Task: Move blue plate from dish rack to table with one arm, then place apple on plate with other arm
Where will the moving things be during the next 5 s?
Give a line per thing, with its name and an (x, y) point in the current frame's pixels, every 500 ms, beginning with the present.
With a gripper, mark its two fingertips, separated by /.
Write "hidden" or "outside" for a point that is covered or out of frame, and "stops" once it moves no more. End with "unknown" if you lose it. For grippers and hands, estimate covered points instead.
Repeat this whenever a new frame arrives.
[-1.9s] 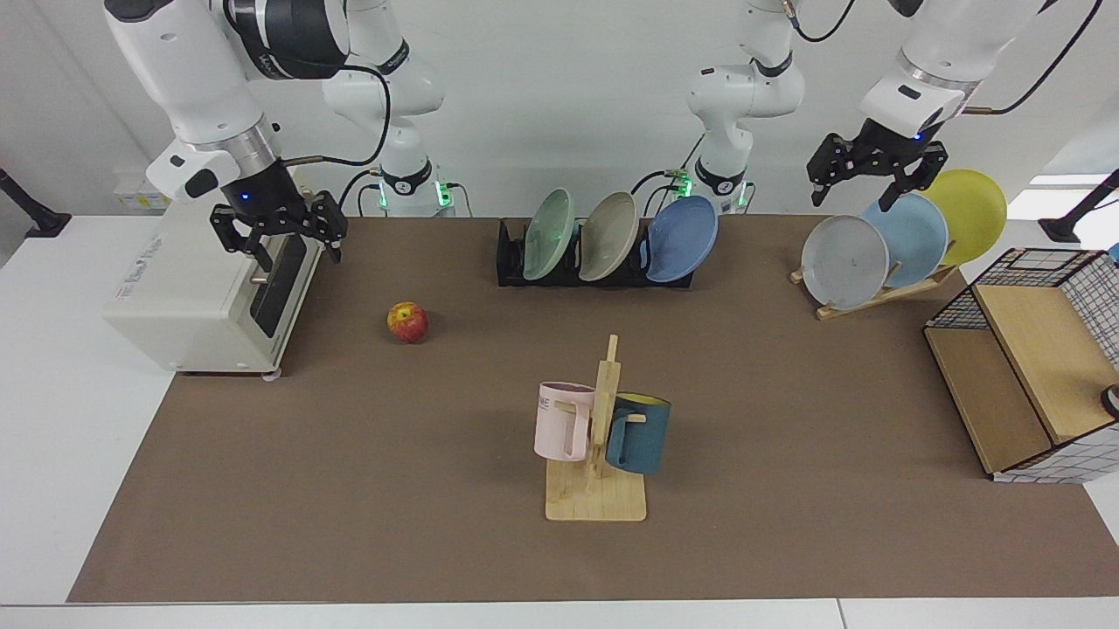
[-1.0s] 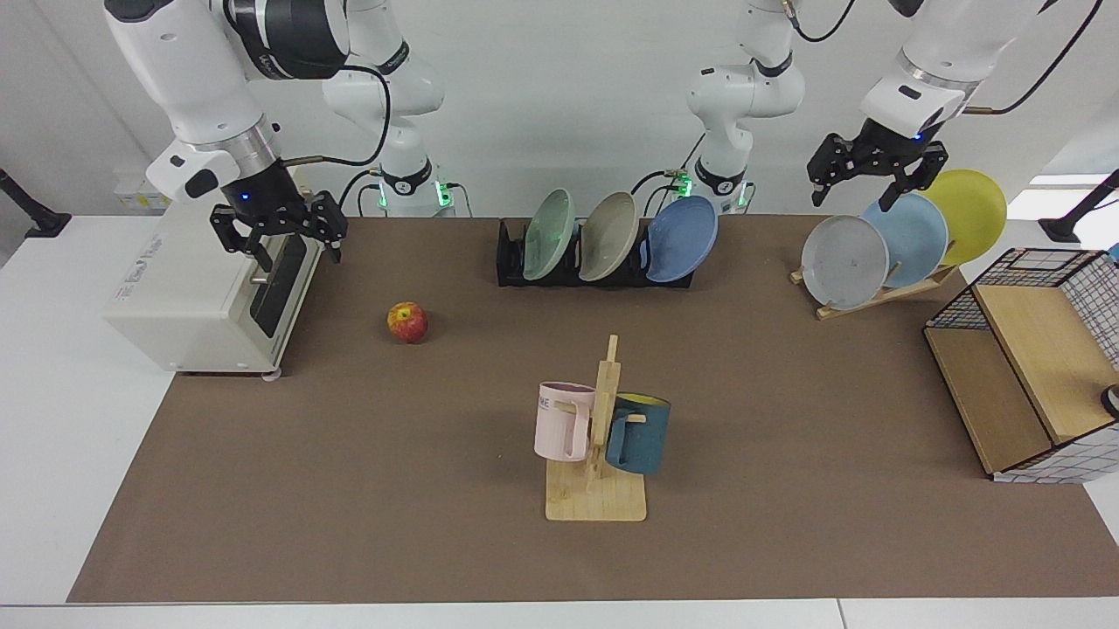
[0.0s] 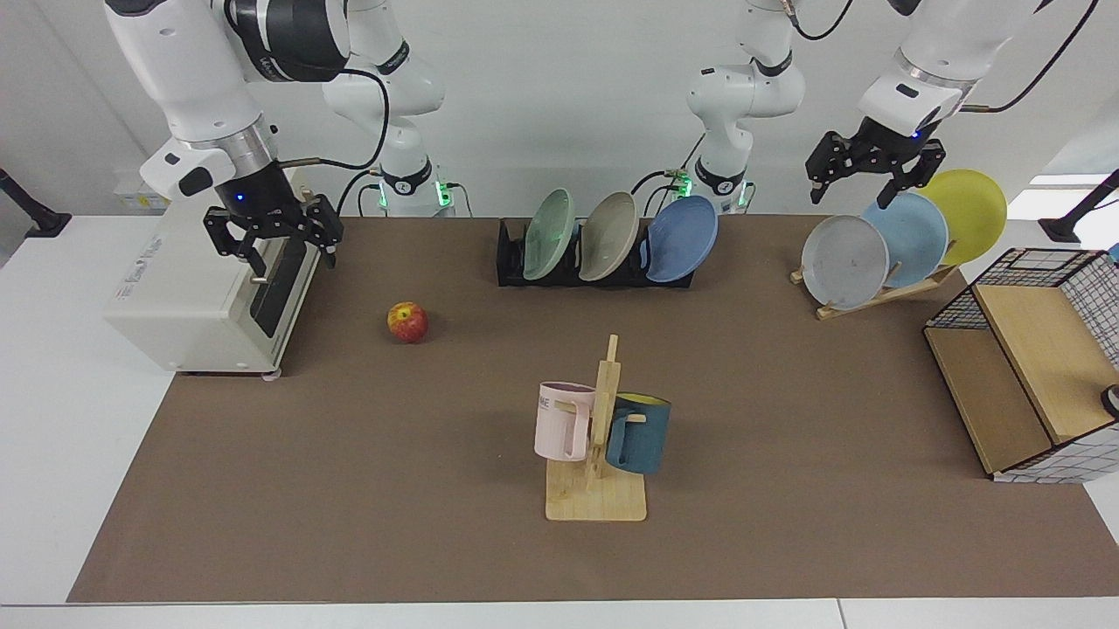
blue plate: (680, 239) (680, 239) (680, 239) (680, 239) (679, 239) (677, 236) (686, 229) (716, 220) (728, 229) (699, 271) (652, 320)
red apple: (407, 321) (407, 321) (407, 321) (407, 321) (407, 321) (407, 321) (406, 321) (400, 316) (388, 297) (381, 268) (390, 254)
robot's left gripper: (817, 200)/(878, 204) (809, 196)/(869, 200) (747, 211)/(799, 217) (703, 229)/(749, 234) (694, 231)/(728, 235) (701, 228)/(708, 229) (709, 214)/(714, 214) (728, 199)/(734, 199) (775, 205)/(782, 205) (741, 255)/(747, 256) (684, 311)/(689, 313)
robot's right gripper: (266, 272)/(330, 265) (296, 276)/(358, 269) (346, 286)/(401, 282) (373, 313)/(422, 311) (384, 318)/(429, 315) (388, 326)/(432, 325) (394, 330)/(428, 329) (390, 328)/(426, 328) (371, 302)/(410, 302) (363, 276)/(405, 275) (372, 264)/(413, 262)

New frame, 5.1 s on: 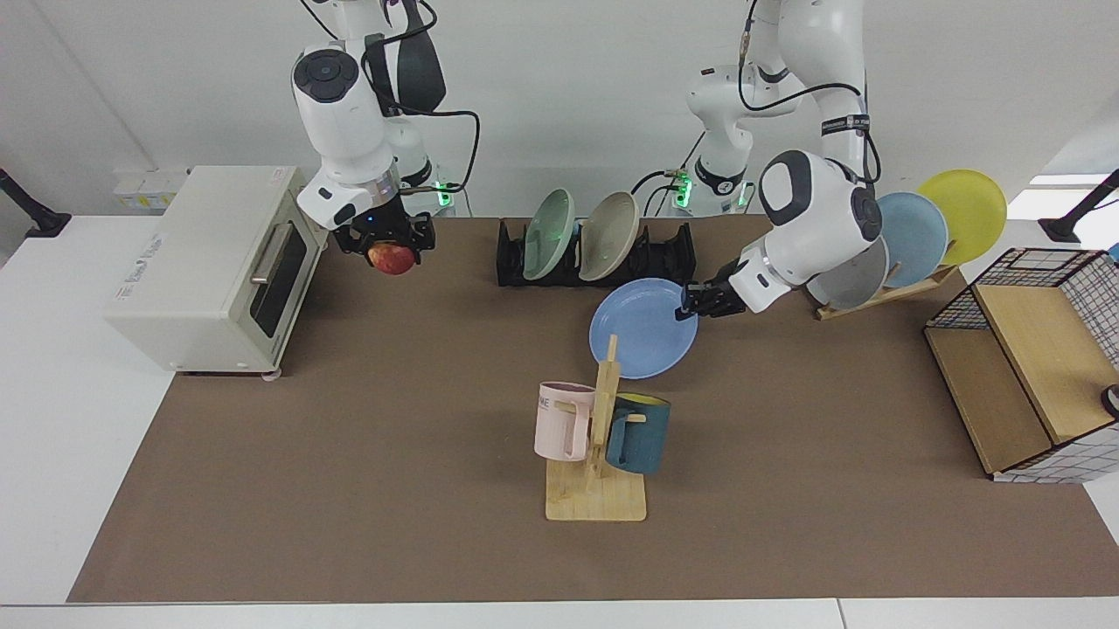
blue plate: (643, 328) (623, 334) (607, 344) stops
red apple: (393, 253) (397, 253) (404, 252) (426, 252) (459, 262) (508, 271) (570, 283) (597, 309) (604, 317) (608, 329) (607, 337)
robot's left gripper: (678, 316)/(683, 317) (658, 322)/(662, 323) (644, 320)/(662, 324) (648, 320)/(672, 325) (689, 287)/(723, 292) (774, 230)/(814, 236) (794, 219)/(852, 225) (796, 218)/(858, 223) (808, 214)/(871, 218) stops
robot's right gripper: (376, 263)/(417, 262) (380, 262)/(421, 260) (387, 261)/(428, 259) (408, 257)/(449, 256) (441, 272)/(481, 272) (493, 278)/(532, 279) (553, 290)/(589, 294) (577, 315)/(611, 320) (583, 321)/(617, 326) (591, 335)/(625, 340) (586, 344)/(622, 350)

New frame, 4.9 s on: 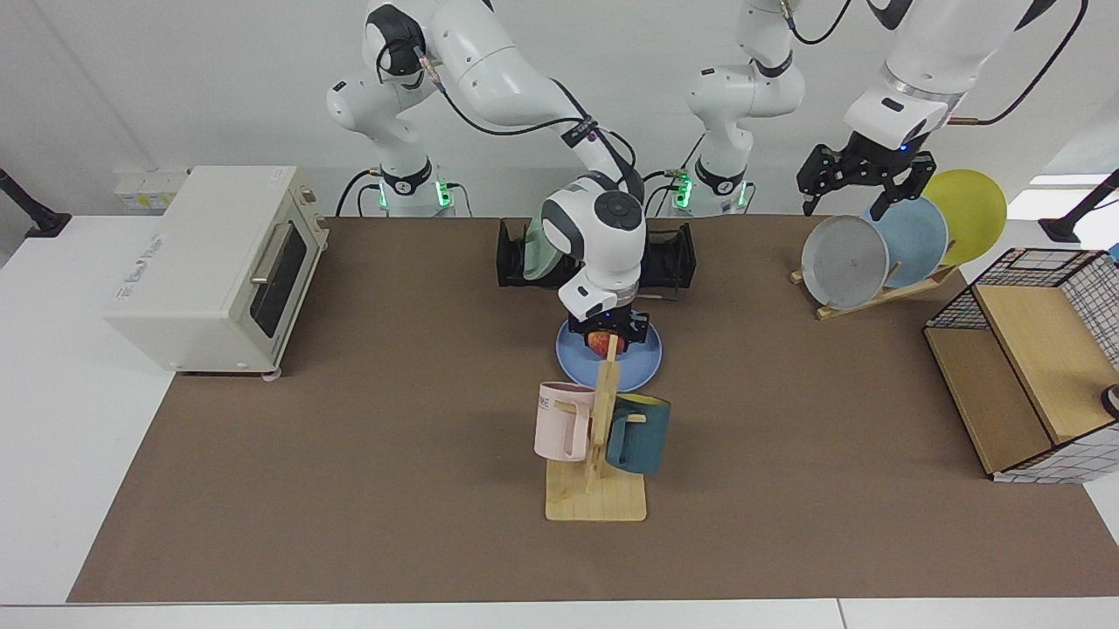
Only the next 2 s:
robot's right gripper: (587, 344)/(621, 349) (583, 329)/(628, 338) (520, 309)/(573, 312) (425, 320)/(481, 315) (300, 306)/(362, 294)

